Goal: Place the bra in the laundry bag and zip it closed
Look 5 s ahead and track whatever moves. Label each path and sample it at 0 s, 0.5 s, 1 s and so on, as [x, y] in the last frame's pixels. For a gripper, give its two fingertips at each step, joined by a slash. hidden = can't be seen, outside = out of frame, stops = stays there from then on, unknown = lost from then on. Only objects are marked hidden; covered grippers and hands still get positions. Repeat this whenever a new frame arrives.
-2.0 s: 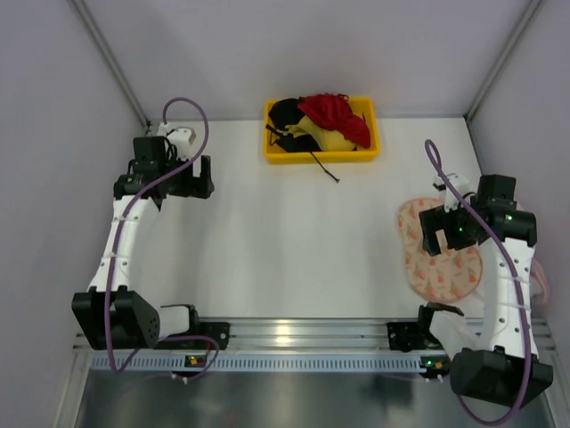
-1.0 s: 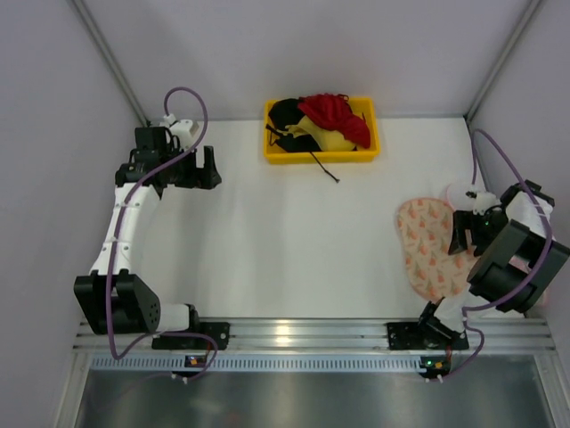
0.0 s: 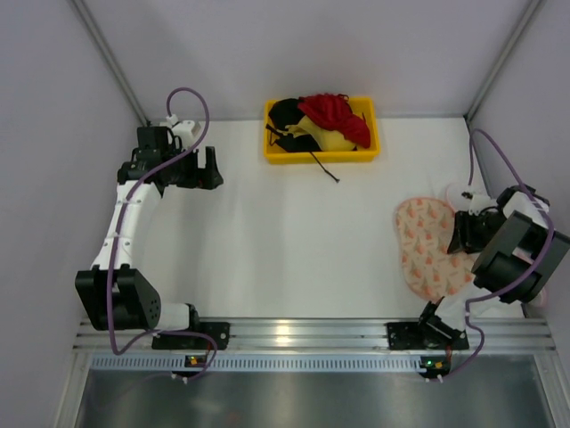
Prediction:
peach patterned laundry bag: [436, 251] [405, 241] [375, 228] [376, 208] [362, 211] [348, 213] [336, 216] [336, 216] [330, 218] [314, 227] [307, 224]
robot's left gripper: [195, 178]/[222, 181] [195, 178]/[222, 181] [202, 183]/[228, 187] [215, 185]/[237, 185] [227, 194]/[245, 186] [233, 212]/[249, 201] [233, 211]/[249, 200] [229, 210]/[245, 199] stops
robot's right gripper: [449, 253]/[460, 254] [428, 227]/[428, 227] [361, 231]/[361, 231] [374, 193]/[375, 193] [335, 213]/[338, 209] [318, 220]/[326, 209] [322, 234]/[327, 225] [304, 244]/[307, 238] [288, 235]/[288, 235] [283, 206]/[284, 206] [307, 195]/[311, 189]

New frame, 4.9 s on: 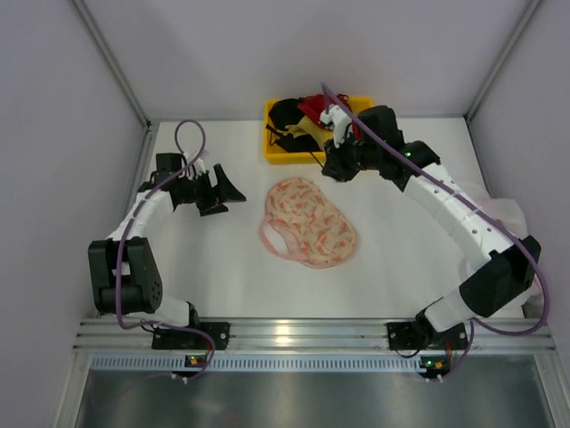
peach patterned laundry bag: [307, 224] [307, 224] [306, 225] [279, 244] [274, 227] [293, 232] [302, 234] [306, 236] stops
robot's left gripper: [228, 208]/[244, 198] [215, 204]/[230, 190] [206, 202]/[221, 187] [207, 202]/[221, 188] [222, 205]/[239, 198] [235, 215]/[253, 211] [243, 217]/[258, 215] [251, 222]/[260, 221] [250, 228]/[262, 227] stops
robot's right gripper: [321, 173]/[323, 171] [273, 258]/[277, 245] [272, 253]/[272, 252] [250, 214]/[250, 214] [346, 207]/[346, 207] [365, 230]/[381, 227] [351, 142]/[370, 135] [322, 126]/[336, 116] [311, 122]/[325, 110] [281, 118]/[290, 105] [291, 142]/[298, 127]

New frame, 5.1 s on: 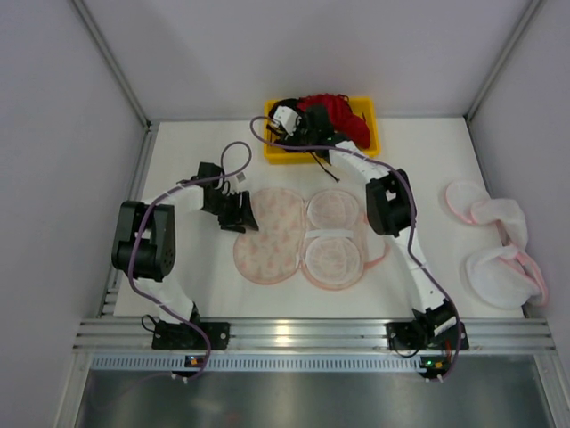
red bra: [337, 117] [337, 117] [337, 117] [337, 117] [337, 117] [337, 117] [337, 117] [341, 115] hidden [326, 120] [302, 134]
robot's left gripper: [246, 231]/[258, 228] [245, 232]/[257, 229] [245, 232]/[258, 229] [245, 232]/[258, 229] [245, 232]/[258, 229] [246, 232]/[259, 229] [245, 232]/[259, 228] [246, 232]/[260, 228] [245, 232]/[260, 228] [243, 227]/[259, 224] [234, 181]/[254, 184]
robot's right gripper: [293, 141]/[299, 130] [300, 116]/[300, 116] [295, 103]/[298, 97] [294, 134]/[299, 124] [302, 129]/[302, 129] [300, 99]/[300, 99] [293, 105]/[302, 90] [313, 129]/[319, 120] [323, 101]/[323, 101] [324, 61]/[325, 61] [300, 78]/[300, 77]

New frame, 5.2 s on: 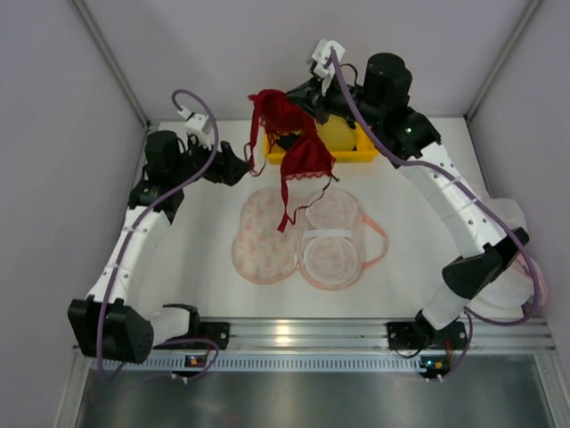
red bra: [293, 138] [279, 162] [267, 178] [249, 177] [240, 174] [241, 173] [242, 165] [264, 161] [320, 172] [348, 187] [358, 207]
robot's left gripper: [229, 157]/[250, 165] [219, 140]/[242, 158] [219, 143]/[236, 156] [224, 139]/[224, 139] [229, 140]/[229, 140] [229, 130]/[229, 130] [228, 128]/[228, 128] [235, 132]/[235, 132] [281, 144]/[281, 144] [338, 145]/[338, 145] [347, 146]/[351, 152]
robot's right gripper: [285, 95]/[285, 95] [256, 129]/[256, 129] [244, 142]/[244, 141] [245, 143]/[247, 137] [259, 186]/[271, 167] [254, 213]/[264, 194] [248, 206]/[249, 205] [299, 164]/[299, 163] [355, 181]/[355, 181] [393, 205]/[393, 205] [366, 216]/[366, 216]

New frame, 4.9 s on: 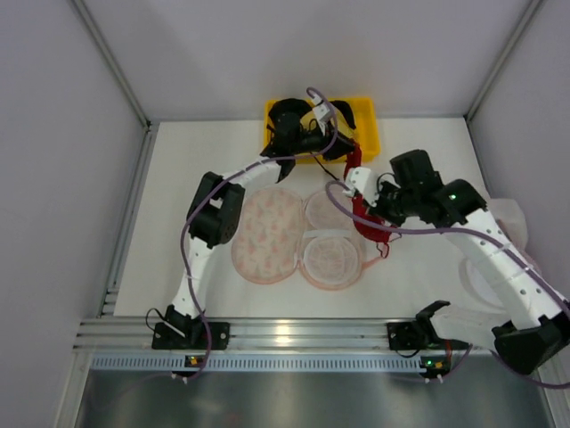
red bra: [365, 202] [335, 219] [324, 223] [324, 222] [326, 222] [330, 229] stops
robot's left gripper: [353, 143]/[355, 147] [276, 138]/[291, 145] [255, 162]/[270, 167] [249, 184]/[265, 189] [250, 196]/[265, 200] [251, 206]/[265, 210] [288, 199]/[296, 215] [344, 229]/[346, 248] [363, 232]/[364, 250] [362, 247]/[362, 247] [354, 213]/[354, 213]
robot's right gripper: [378, 212]/[378, 212] [323, 240]/[323, 239] [315, 221]/[322, 207] [336, 194]/[347, 189] [340, 198]/[340, 198] [348, 215]/[348, 215] [341, 217]/[354, 212] [375, 201]/[391, 198] [406, 204]/[424, 203] [411, 206]/[428, 205] [409, 208]/[425, 207]

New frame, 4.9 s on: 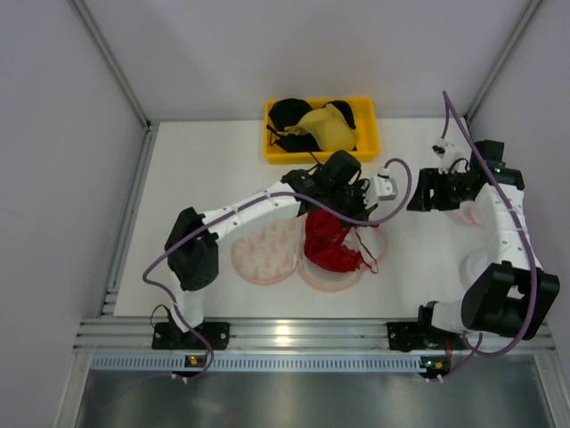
robot's left gripper: [367, 224]/[367, 224] [313, 223]/[313, 223] [313, 180]/[323, 185] [304, 162]/[315, 165] [290, 161]/[301, 164] [287, 159]/[298, 162] [284, 159]/[295, 161] [275, 164]/[289, 166] [265, 178]/[279, 179] [260, 194]/[274, 195] [257, 196]/[272, 197]
robot's right gripper: [409, 208]/[426, 207] [407, 211]/[422, 210] [399, 206]/[411, 205] [362, 174]/[371, 172] [359, 189]/[365, 187] [353, 199]/[358, 196] [357, 171]/[357, 171] [351, 157]/[351, 157] [328, 223]/[328, 223] [308, 245]/[308, 245] [318, 257]/[319, 257]

